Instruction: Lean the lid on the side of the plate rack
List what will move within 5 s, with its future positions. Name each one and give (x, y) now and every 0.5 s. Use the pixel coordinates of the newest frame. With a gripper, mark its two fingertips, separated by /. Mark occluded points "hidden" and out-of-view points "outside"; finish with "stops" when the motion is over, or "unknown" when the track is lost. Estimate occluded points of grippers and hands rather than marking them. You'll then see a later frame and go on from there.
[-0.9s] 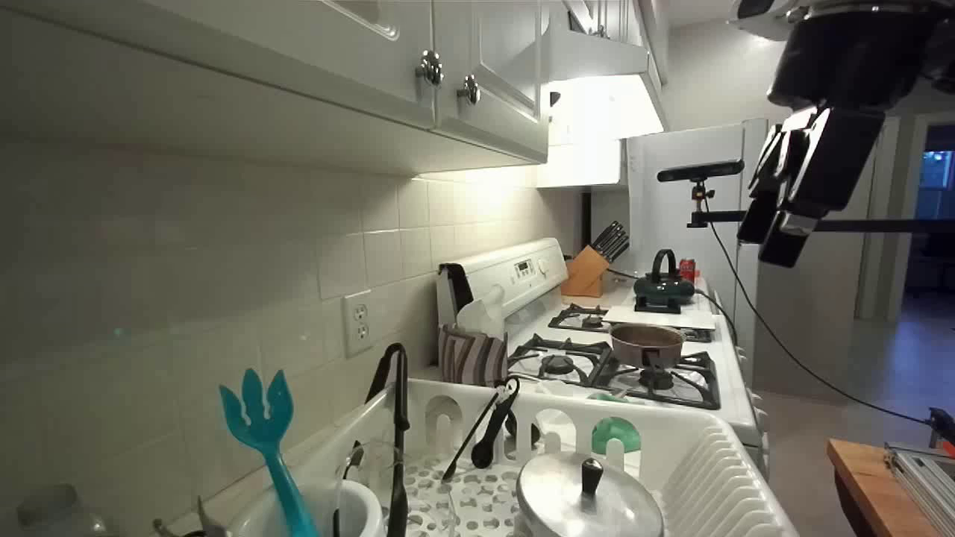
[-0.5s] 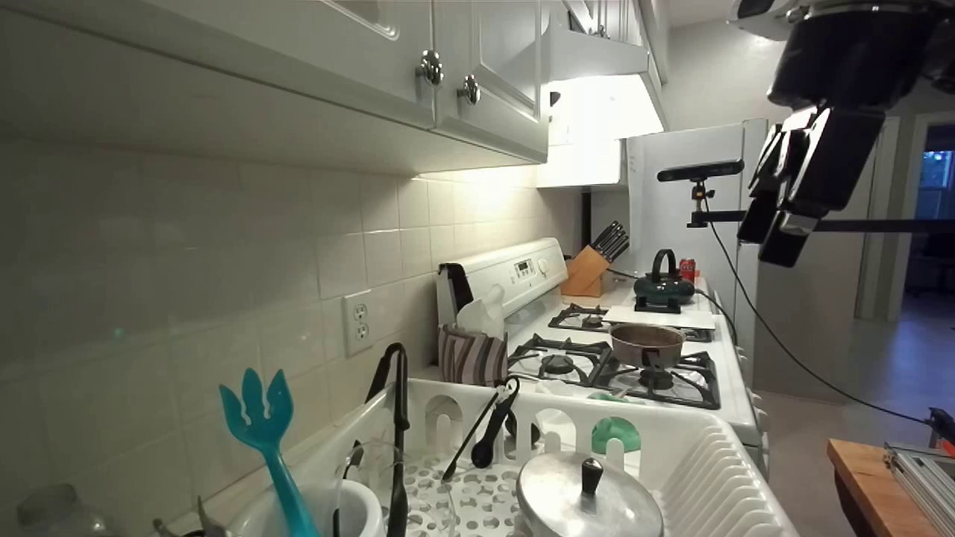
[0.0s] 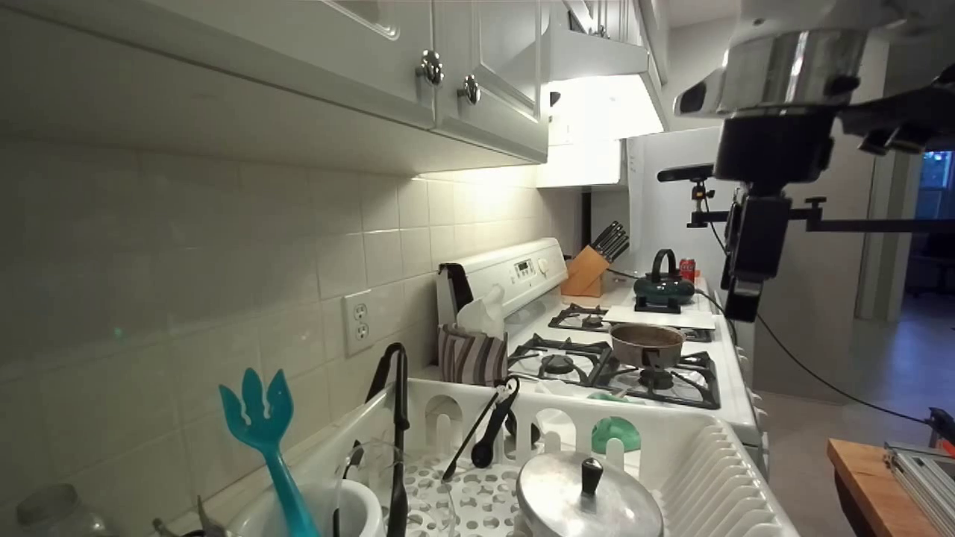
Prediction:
silver pot lid with black knob: (589, 504) (589, 504) (589, 504) (589, 504) (589, 504) (589, 504) (590, 496) (592, 485) (632, 391) (648, 332) (637, 380)
gripper: (734, 291)/(739, 319) (679, 367)/(668, 403) (629, 409)/(604, 453) (614, 447)/(590, 496) (615, 461)/(592, 510) (607, 468)/(590, 502) (596, 479)/(589, 493) (605, 458)/(599, 474) (647, 364)/(643, 381) (662, 305)/(658, 322) (655, 356)/(649, 374)

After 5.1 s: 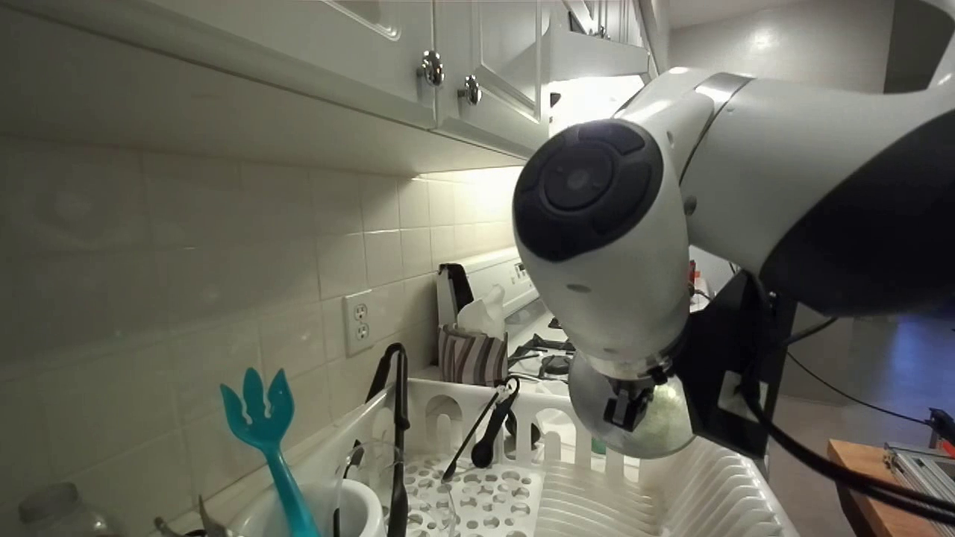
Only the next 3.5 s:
silver pot lid with black knob: (633, 398) (611, 407) (608, 426) (614, 439) (621, 437) stops
gripper: (649, 374)/(644, 392) (620, 382)/(613, 400) (622, 394)/(615, 412) (625, 417)/(617, 435) (621, 408)/(612, 424) (635, 400)/(614, 437) (636, 365)/(594, 427) (654, 317)/(618, 374)

